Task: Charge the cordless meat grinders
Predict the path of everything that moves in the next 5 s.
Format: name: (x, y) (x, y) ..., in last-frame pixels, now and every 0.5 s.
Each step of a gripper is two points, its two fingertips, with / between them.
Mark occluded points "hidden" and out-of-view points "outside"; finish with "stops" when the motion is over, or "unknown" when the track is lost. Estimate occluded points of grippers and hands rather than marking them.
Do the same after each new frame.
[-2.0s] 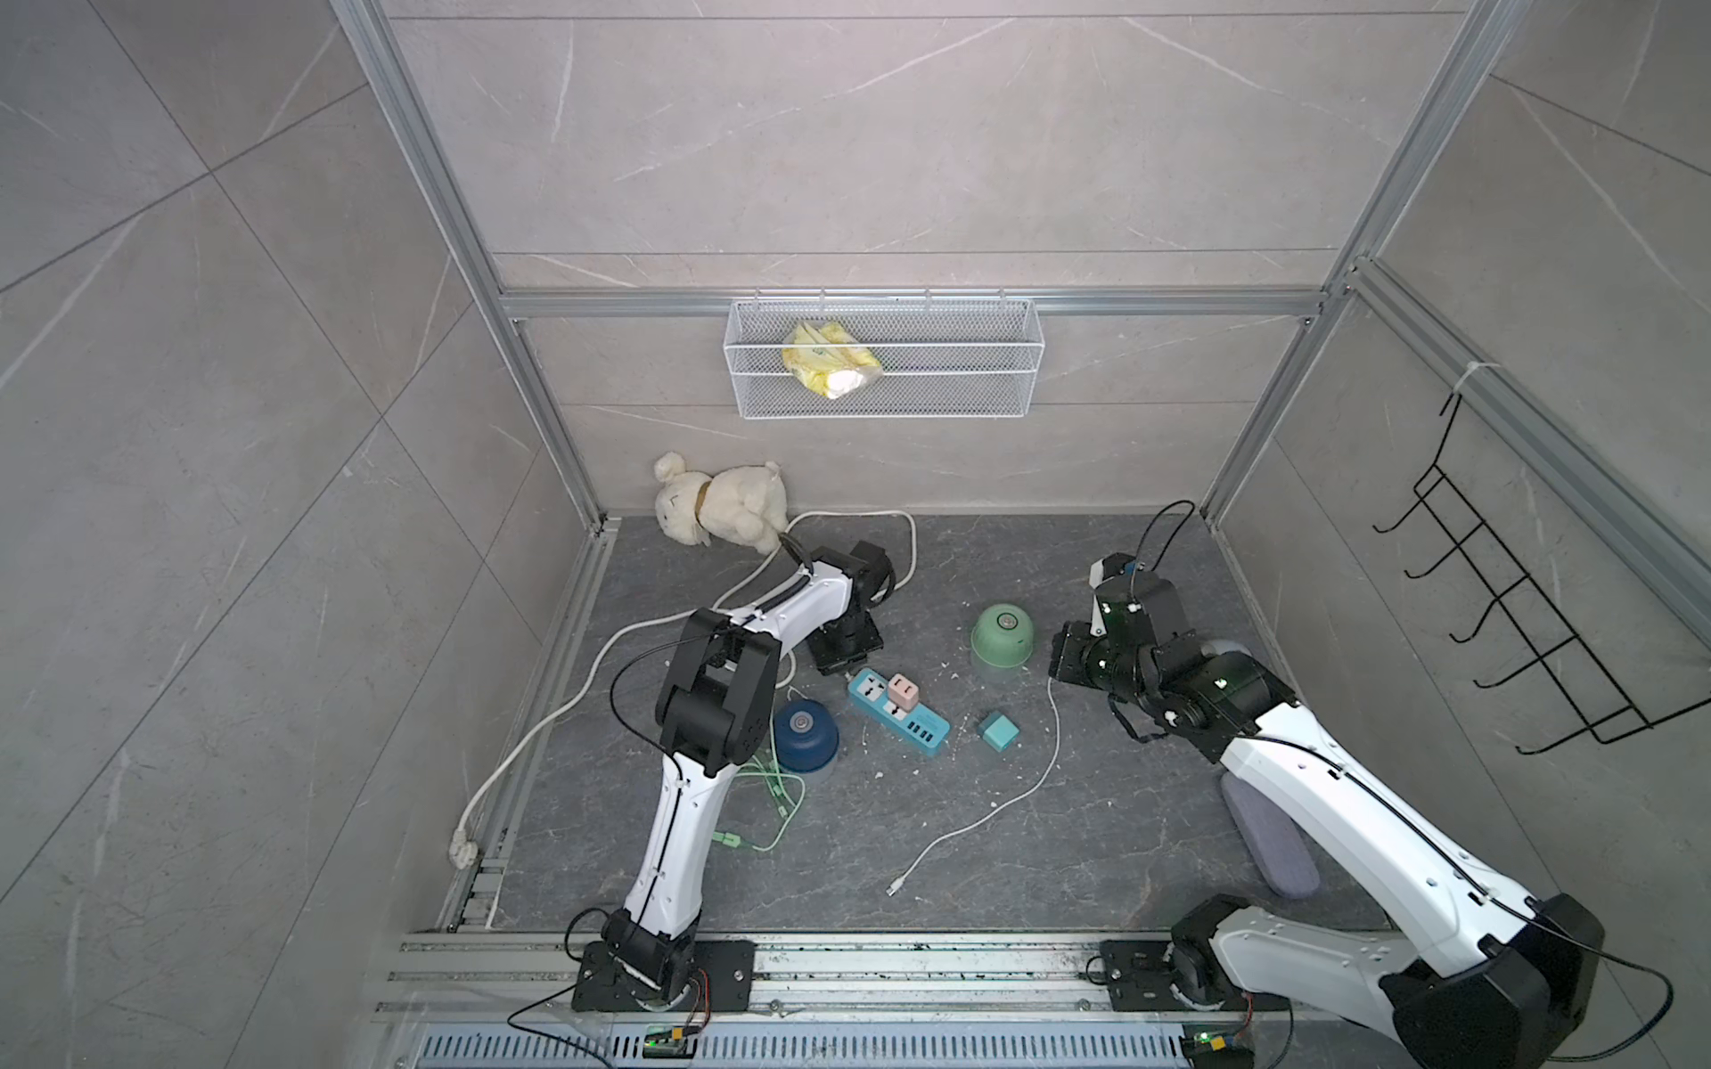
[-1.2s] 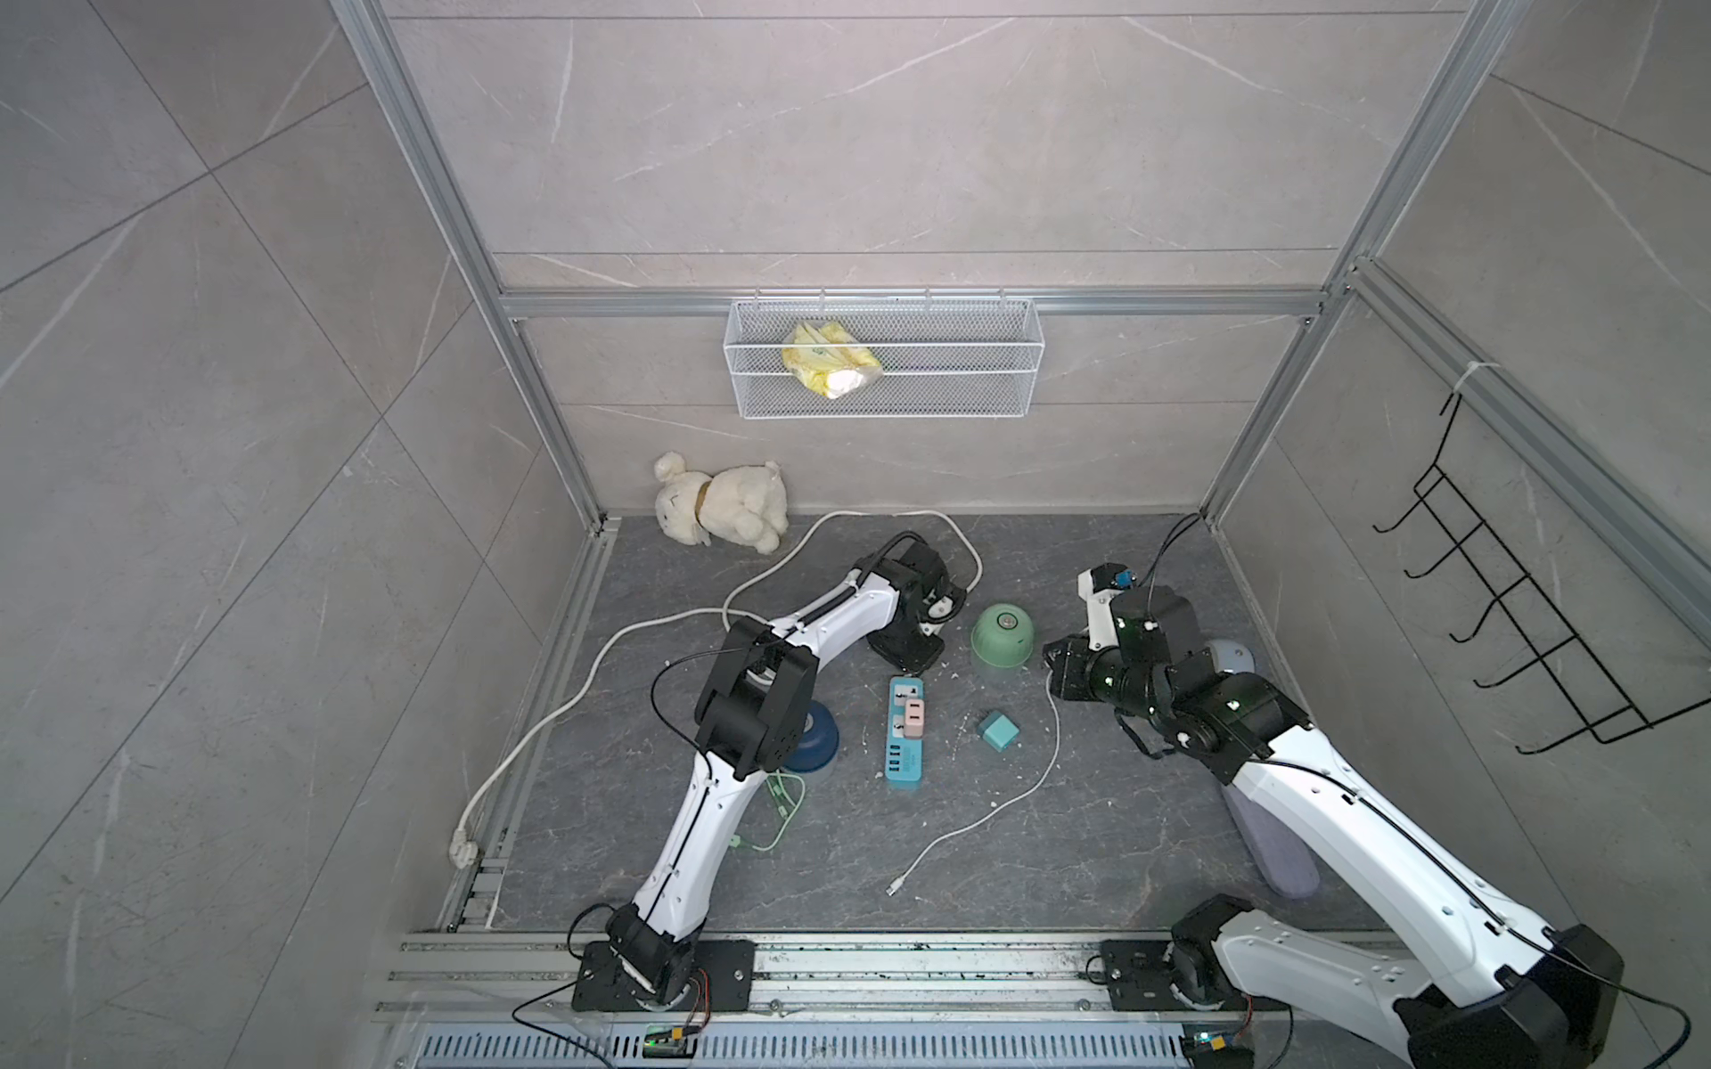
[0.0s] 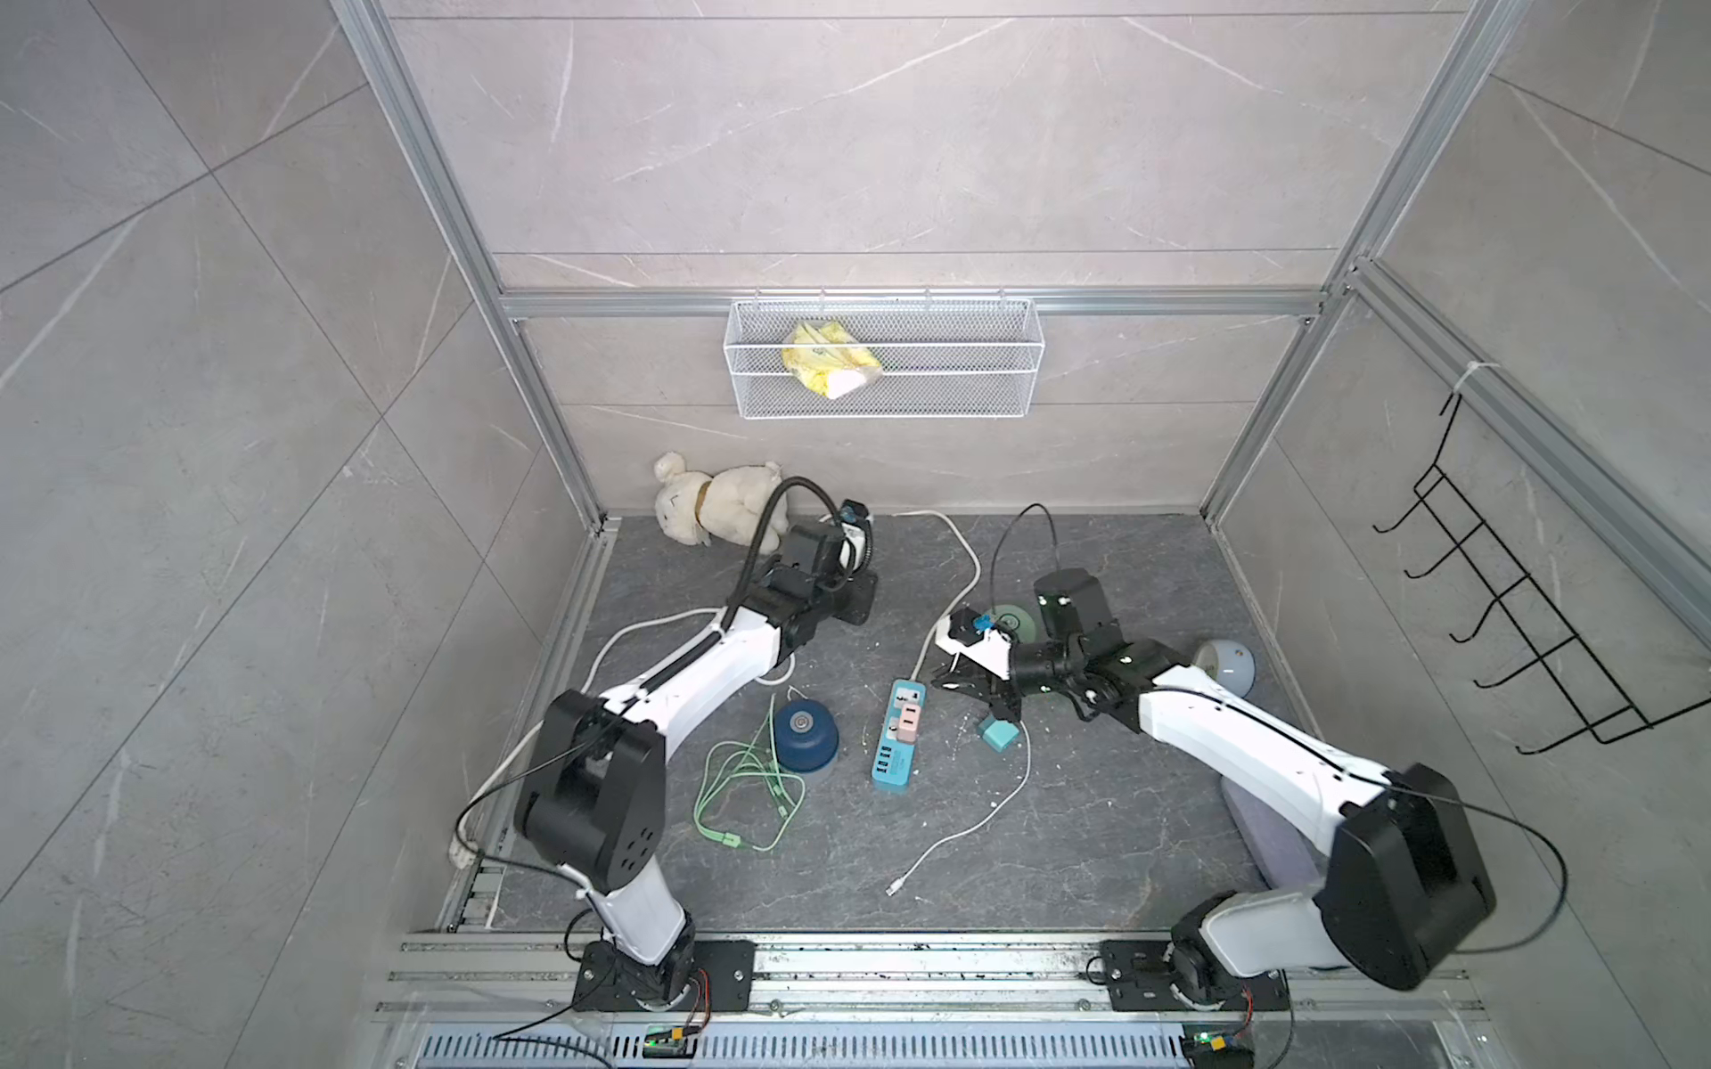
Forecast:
robot's left gripper: (849, 573)/(880, 584) (753, 605)/(791, 597) (743, 606)/(781, 596) stops
robot's right gripper: (934, 682)/(934, 678) (900, 724)/(900, 720) (901, 718)/(901, 714) (909, 705)/(909, 701) (911, 711)/(911, 707) stops

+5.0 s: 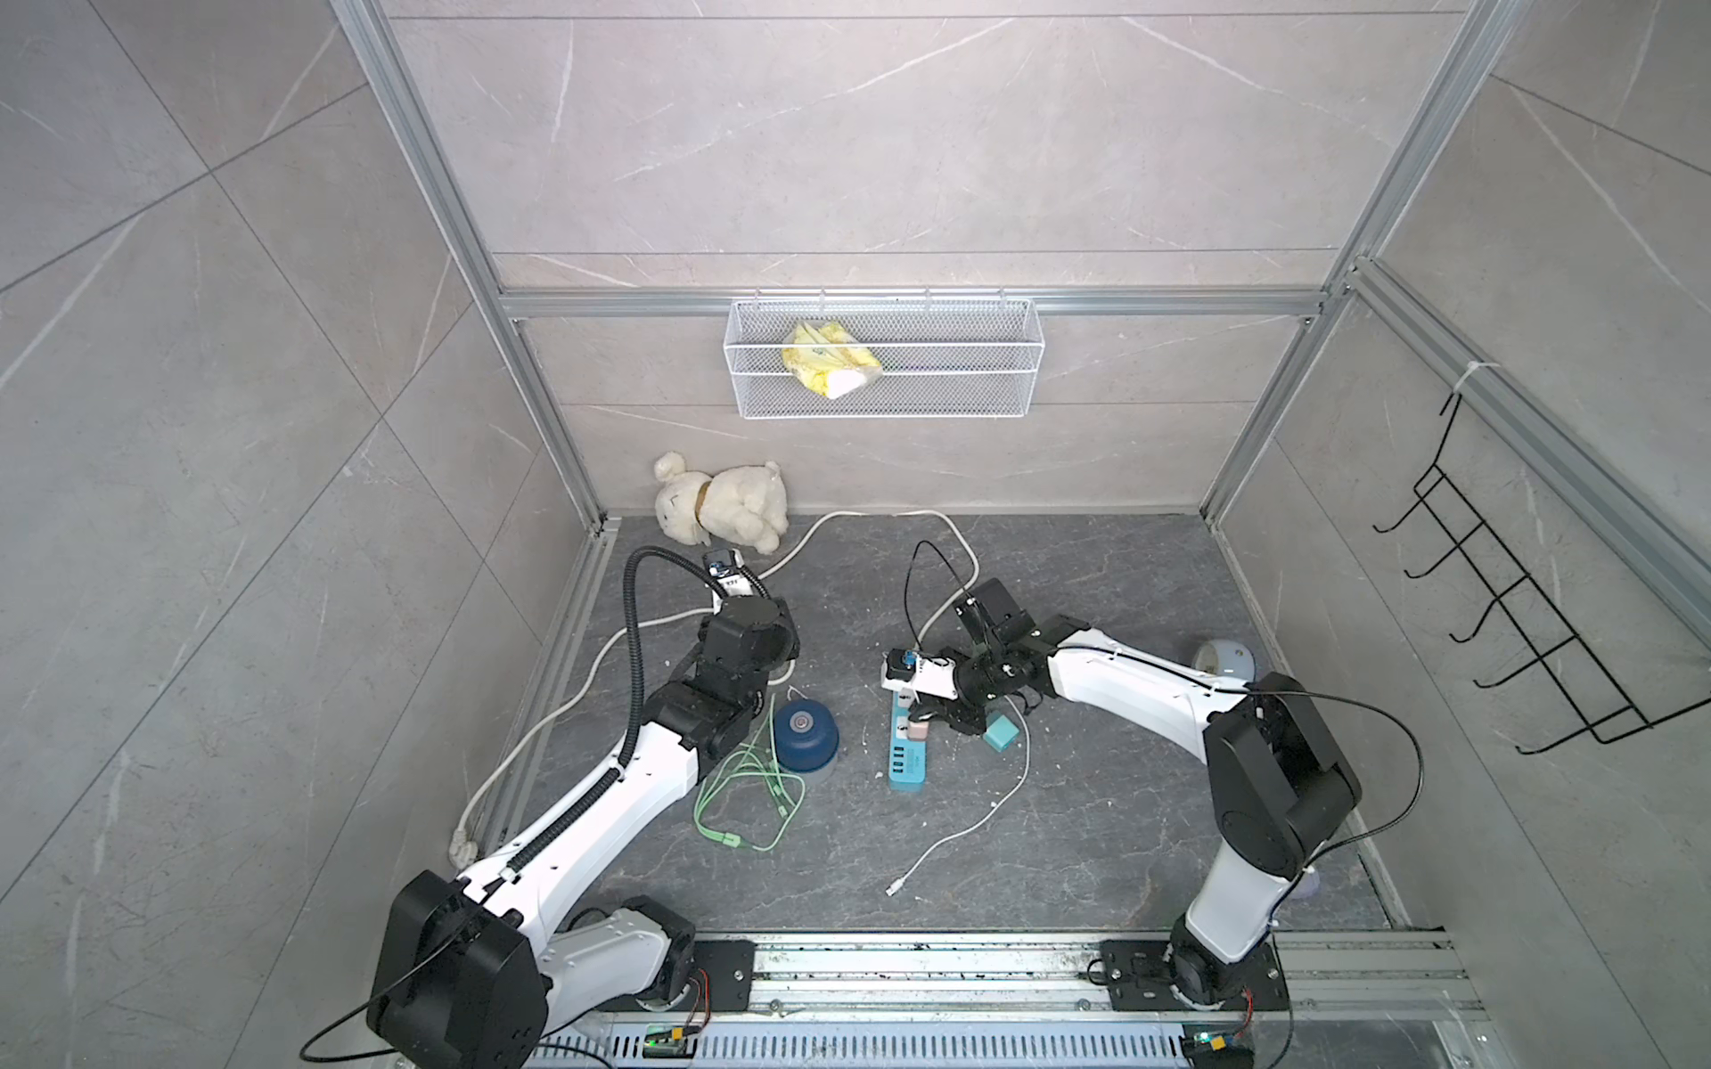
thin white charging cable: (1005, 796) (1005, 796) (1005, 796) (1005, 796) (1005, 796) (1005, 796) (1005, 796) (1005, 796) (1002, 784) (984, 764) (966, 753)
robot's left gripper: (739, 609)/(778, 599) (737, 609)/(776, 598) (733, 607)/(772, 596) (731, 609)/(770, 599) (725, 611)/(765, 600) (700, 654)/(740, 640) (684, 662)/(724, 646) (673, 670)/(714, 653) (662, 680)/(704, 662) (757, 725)/(800, 711) (824, 759)/(843, 749)
robot's right gripper: (913, 718)/(913, 714) (914, 727)/(914, 703) (913, 715)/(914, 704) (913, 713)/(913, 710) (917, 687)/(920, 662) (921, 842)/(912, 813) (931, 894)/(917, 873) (913, 882)/(905, 870) (908, 875)/(906, 873) (871, 789)/(871, 787) (851, 768)/(851, 766)

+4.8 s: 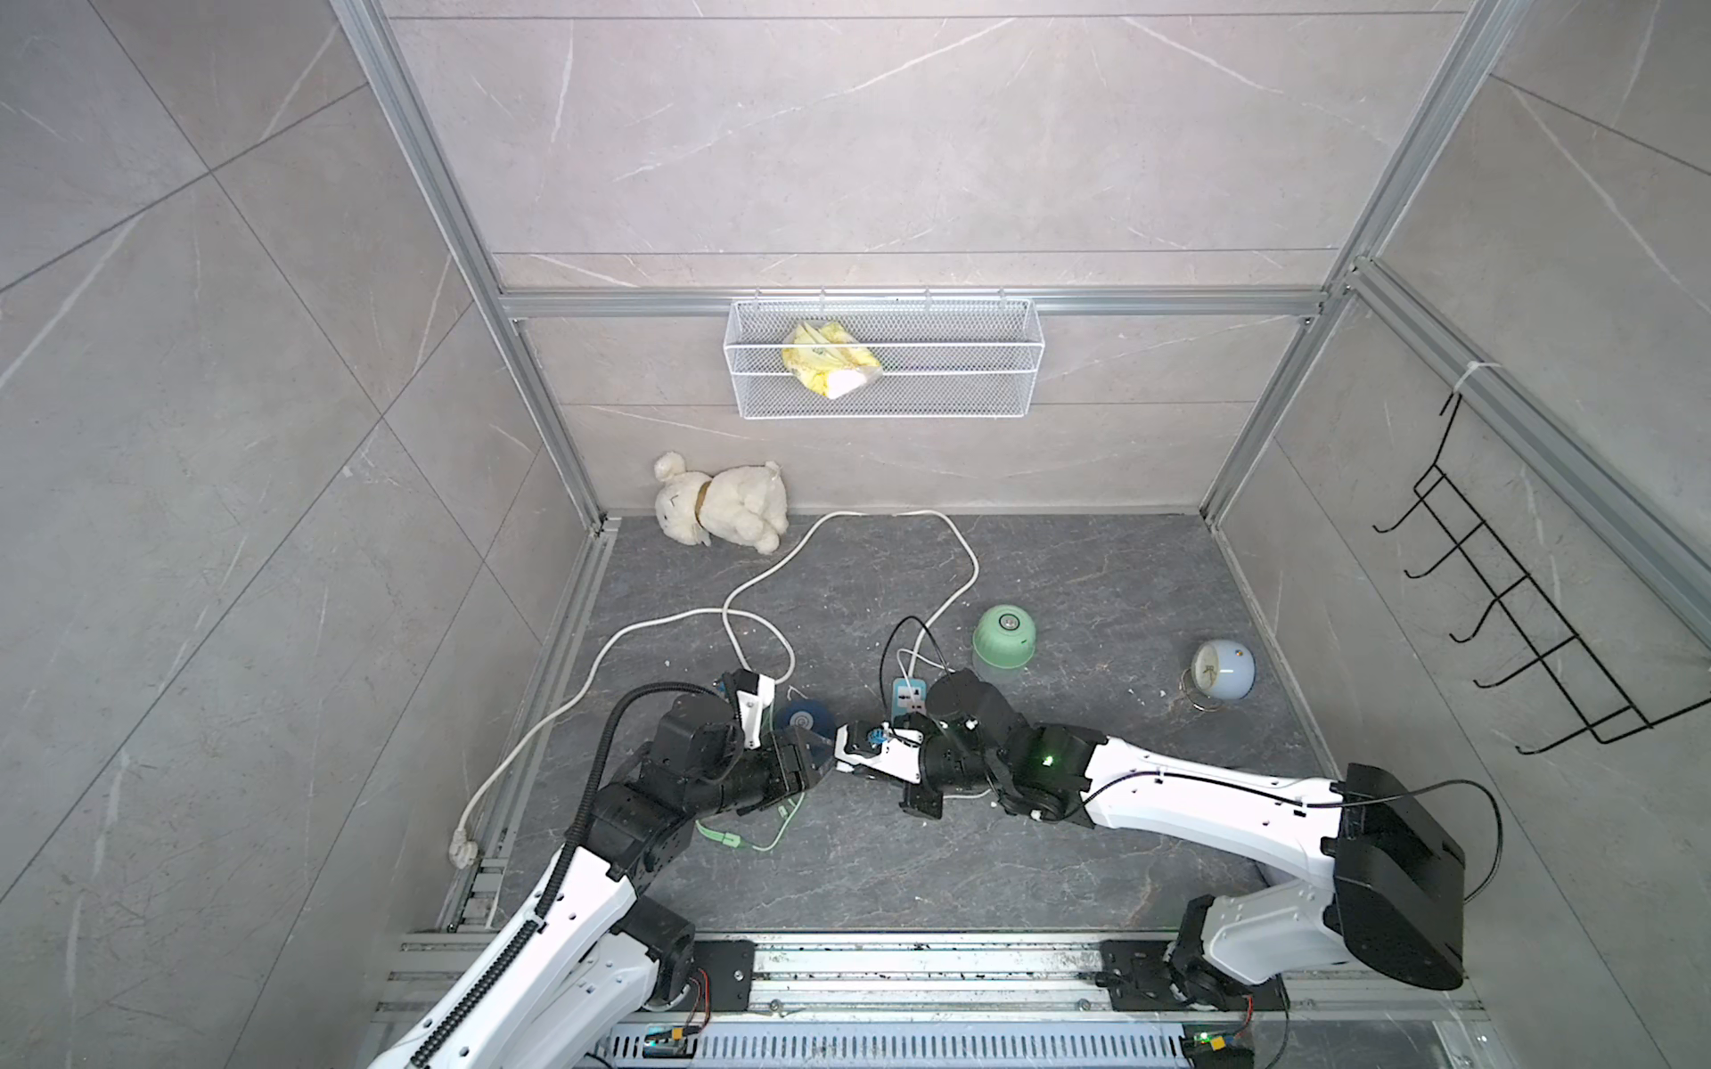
robot's left gripper: (812, 764)/(840, 750) (831, 756)/(839, 752) (834, 753)/(836, 752) (839, 740)/(840, 739) (843, 731)/(844, 730) (845, 728)/(846, 727) (845, 728)/(846, 727) (846, 730)/(847, 729) (846, 730)/(847, 729) (846, 731)/(847, 730) (793, 732)/(825, 712)
robot's right gripper: (855, 772)/(856, 770) (841, 764)/(841, 761) (843, 768)/(843, 766) (844, 787)/(847, 764) (848, 758)/(855, 736) (848, 745)/(853, 729) (849, 747)/(853, 734) (848, 749)/(851, 739) stops

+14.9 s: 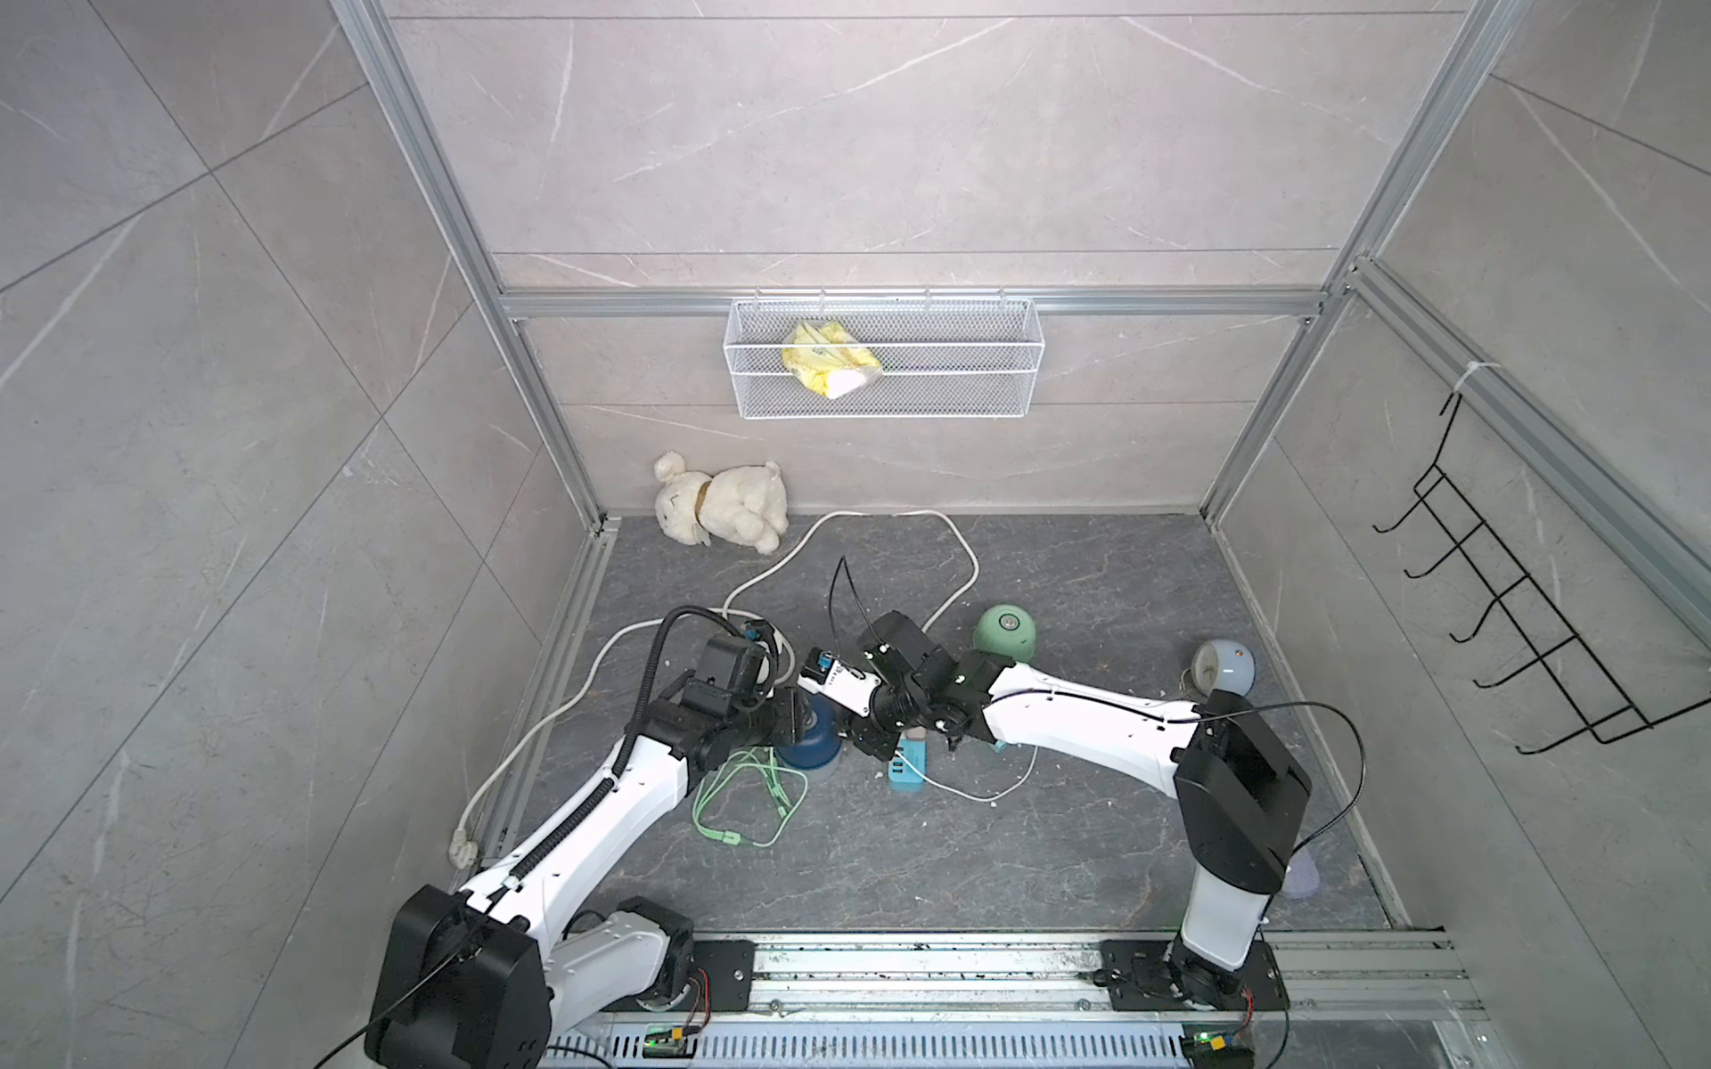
teal charger cube: (1000, 730) (1000, 730) (1000, 730) hidden hidden (1000, 730) hidden (989, 714) (954, 683) (915, 697) (893, 687)
robot's left gripper: (780, 714)/(810, 713) (747, 728)/(795, 725) (687, 723)/(739, 704) (693, 761)/(740, 733) (711, 710)/(758, 688) (721, 690)/(770, 672) (724, 687)/(773, 670) (728, 670)/(777, 654) (850, 665)/(884, 653) (891, 678)/(919, 673) (900, 686)/(910, 684)
robot's right gripper: (832, 733)/(839, 717) (862, 719)/(874, 691) (950, 677)/(970, 663) (1008, 687)/(1039, 682) (990, 742)/(1027, 725) (980, 732)/(1015, 715) (978, 743)/(1011, 727) (981, 741)/(1005, 730) (940, 701)/(958, 676) (900, 709)/(913, 676) (889, 700)/(903, 663)

